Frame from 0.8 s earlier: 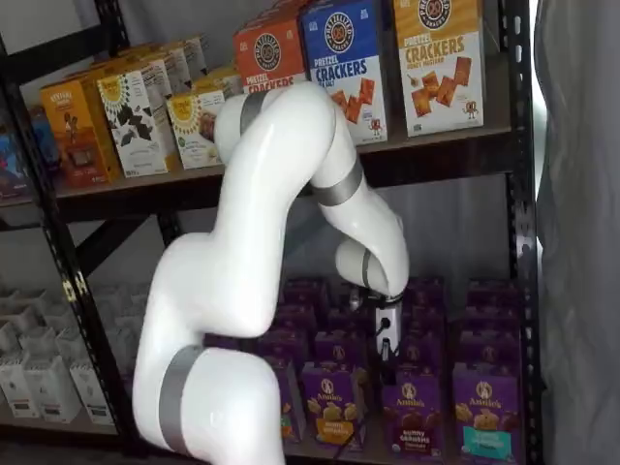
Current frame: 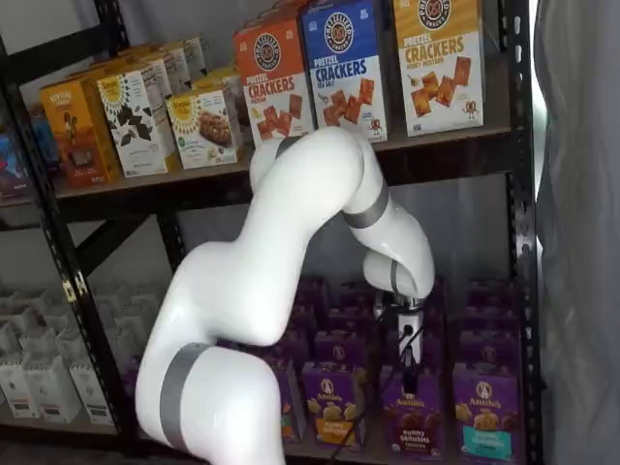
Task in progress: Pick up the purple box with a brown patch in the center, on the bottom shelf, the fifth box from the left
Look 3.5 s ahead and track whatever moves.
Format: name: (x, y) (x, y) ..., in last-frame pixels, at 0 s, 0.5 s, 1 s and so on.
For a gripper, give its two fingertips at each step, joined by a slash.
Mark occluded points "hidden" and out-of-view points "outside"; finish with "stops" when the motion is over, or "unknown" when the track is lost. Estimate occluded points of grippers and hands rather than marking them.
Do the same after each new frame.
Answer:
gripper: (410, 387)/(413, 358) (410, 396)/(413, 367) (409, 401)/(412, 371) (408, 399)/(410, 376) (407, 397)/(409, 378) (407, 396)/(408, 384) (406, 397)/(408, 385) (399, 401)/(400, 389)

